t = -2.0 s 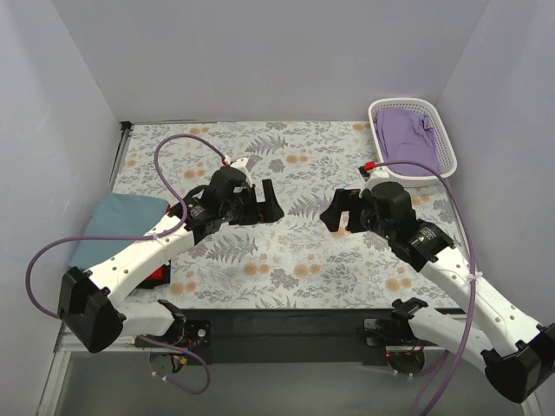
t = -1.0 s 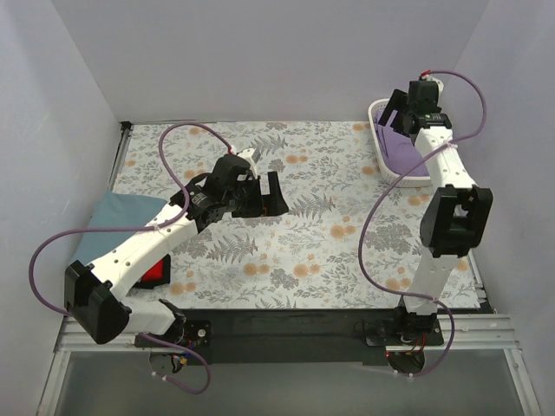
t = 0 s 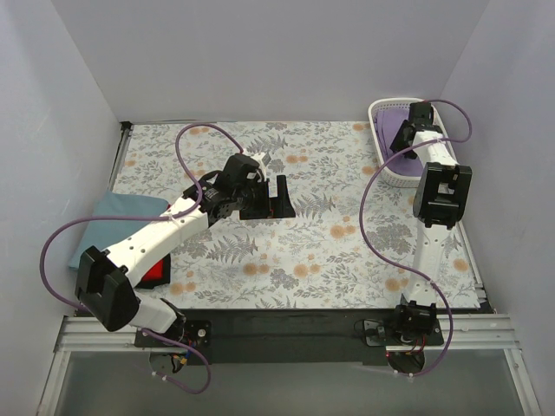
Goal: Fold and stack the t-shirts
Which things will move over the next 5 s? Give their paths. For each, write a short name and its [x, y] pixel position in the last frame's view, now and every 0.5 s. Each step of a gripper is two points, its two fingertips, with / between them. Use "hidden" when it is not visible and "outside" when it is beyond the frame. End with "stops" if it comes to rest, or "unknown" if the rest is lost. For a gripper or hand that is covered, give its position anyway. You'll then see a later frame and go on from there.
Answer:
purple t-shirt: [407, 142] [408, 137] [409, 131] [410, 126] [355, 99] [317, 168] [302, 215] [302, 215] [302, 215] [298, 216] [268, 210]
robot's left gripper: [267, 216]/[296, 214] [268, 217]/[296, 215] [267, 216]/[296, 214] [266, 213]/[294, 211] [260, 206]/[290, 202] [244, 204]/[274, 195] [234, 242]/[257, 232] [239, 241]/[258, 232] [248, 231]/[255, 228] [238, 221]/[239, 220] [208, 172]/[210, 171]
robot's right gripper: [396, 151]/[405, 155] [398, 155]/[401, 156] [401, 150]/[401, 150] [425, 72]/[425, 72] [378, 24]/[378, 24] [344, 114]/[353, 115] [331, 209]/[353, 210] [319, 217]/[338, 215] [305, 225]/[323, 220] [326, 222]/[326, 222] [348, 172]/[348, 172]

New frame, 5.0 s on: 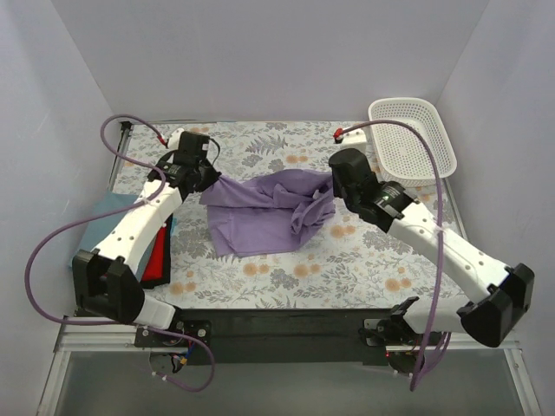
purple t-shirt: [267, 211] [287, 188] [291, 195] [296, 207] [296, 207] [296, 207] [295, 207] [292, 206] [288, 207] stops
robot's left gripper: [213, 179]/[214, 178] [174, 149]/[176, 147] [173, 151]/[175, 149] [199, 174]/[211, 160] [196, 225]/[201, 219] [196, 227]/[201, 220] [194, 229]/[199, 222] [193, 226]/[194, 225] [177, 216]/[178, 215] stops
robot's right gripper: [343, 177]/[343, 177] [396, 142]/[396, 142] [407, 121]/[407, 121] [347, 134]/[369, 134] [365, 187]/[389, 191] [363, 204]/[386, 208] [367, 203]/[390, 208] [367, 210]/[388, 216] [375, 227]/[392, 235] [376, 233]/[384, 238] [376, 231]/[380, 233]

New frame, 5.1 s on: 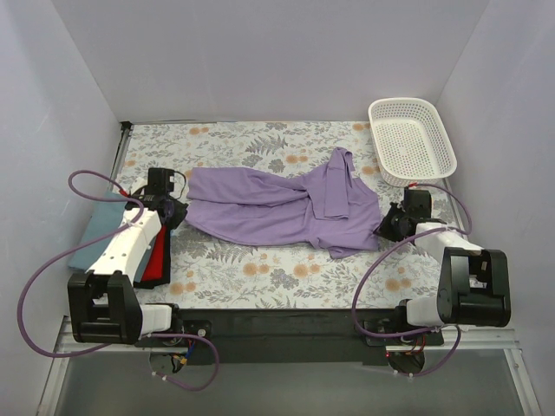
purple t-shirt: [287, 207] [284, 188] [281, 178] [283, 176] [281, 149] [273, 110] [280, 178] [284, 180] [285, 192] [286, 185] [287, 180]
robot's left gripper: [181, 218]/[182, 217] [166, 168]/[167, 166] [121, 112]/[122, 110] [158, 101]/[159, 99] [154, 60]/[155, 58] [164, 122]/[165, 121] [185, 212]/[186, 211] [176, 217]/[176, 215] [174, 245]/[175, 243] [173, 225]/[174, 224] [179, 206]/[180, 205]
robot's right gripper: [376, 231]/[376, 231] [398, 155]/[398, 155] [440, 106]/[440, 106] [408, 99]/[408, 99] [391, 55]/[391, 55] [381, 130]/[381, 130] [374, 205]/[374, 205] [389, 211]/[389, 211] [391, 220]/[391, 220] [387, 219]/[387, 219] [387, 196]/[387, 196]

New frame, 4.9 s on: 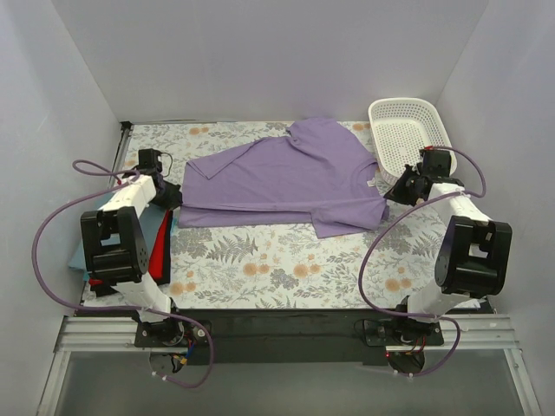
purple t-shirt: [287, 180] [287, 179] [288, 179] [288, 179] [288, 179] [288, 179] [288, 179] [288, 179] [289, 181] [291, 189] [293, 198]
robot's left gripper: [179, 204]/[180, 203] [180, 204]/[181, 202] [179, 203]/[180, 201] [178, 200]/[180, 194] [175, 207]/[182, 195] [188, 228]/[195, 216] [188, 233]/[195, 221] [185, 230]/[191, 221] [187, 227]/[188, 225] [184, 227]/[184, 226] [180, 243]/[180, 242]
robot's right gripper: [387, 195]/[387, 195] [385, 191]/[385, 191] [384, 183]/[384, 183] [379, 181]/[383, 184] [387, 187]/[391, 190] [385, 209]/[391, 212] [382, 211]/[388, 216] [381, 209]/[386, 212] [384, 211]/[384, 211] [387, 214]/[387, 214] [398, 232]/[398, 232]

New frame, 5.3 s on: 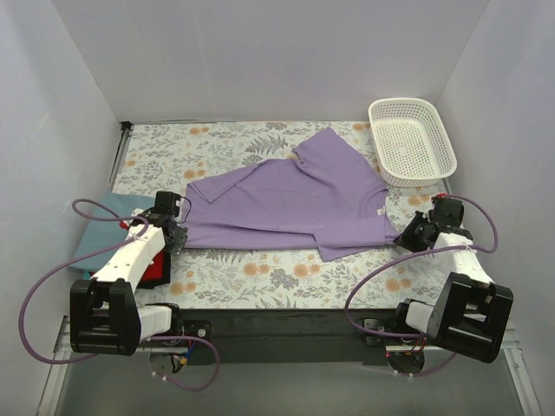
robot's left gripper: [180, 247]/[180, 246] [184, 246]/[187, 241] [219, 237]/[225, 231] [304, 261]/[314, 259] [320, 257]/[330, 256] [326, 256]/[327, 256] [318, 246]/[320, 245] [315, 238]/[316, 238] [316, 230]/[318, 230] stops
robot's right gripper: [396, 241]/[397, 241] [394, 234]/[402, 240] [381, 235]/[387, 238] [385, 217]/[392, 220] [386, 212]/[393, 215] [386, 212]/[393, 215] [385, 220]/[392, 223] [379, 231]/[388, 235] [371, 243]/[380, 246] [361, 249]/[370, 251] [358, 255]/[366, 256]

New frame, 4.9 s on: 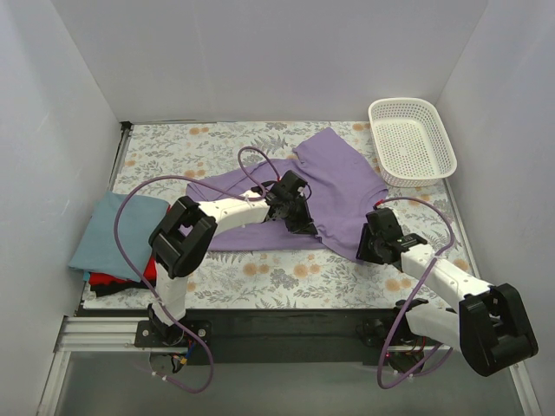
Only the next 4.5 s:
robot's left gripper: [316, 233]/[317, 233] [316, 234]/[317, 233] [319, 227]/[320, 227] [314, 217]/[315, 216] [314, 208]/[315, 207] [309, 206]/[311, 206] [295, 203]/[302, 198] [292, 201]/[295, 200] [316, 210]/[318, 209] [319, 201]/[324, 200]
robot's right gripper: [358, 255]/[365, 256] [361, 256]/[361, 256] [360, 240]/[360, 240] [362, 213]/[362, 213] [355, 192]/[355, 192] [352, 184]/[352, 184] [353, 180]/[362, 181] [350, 188]/[356, 189] [345, 196]/[349, 196] [341, 191]/[344, 192]

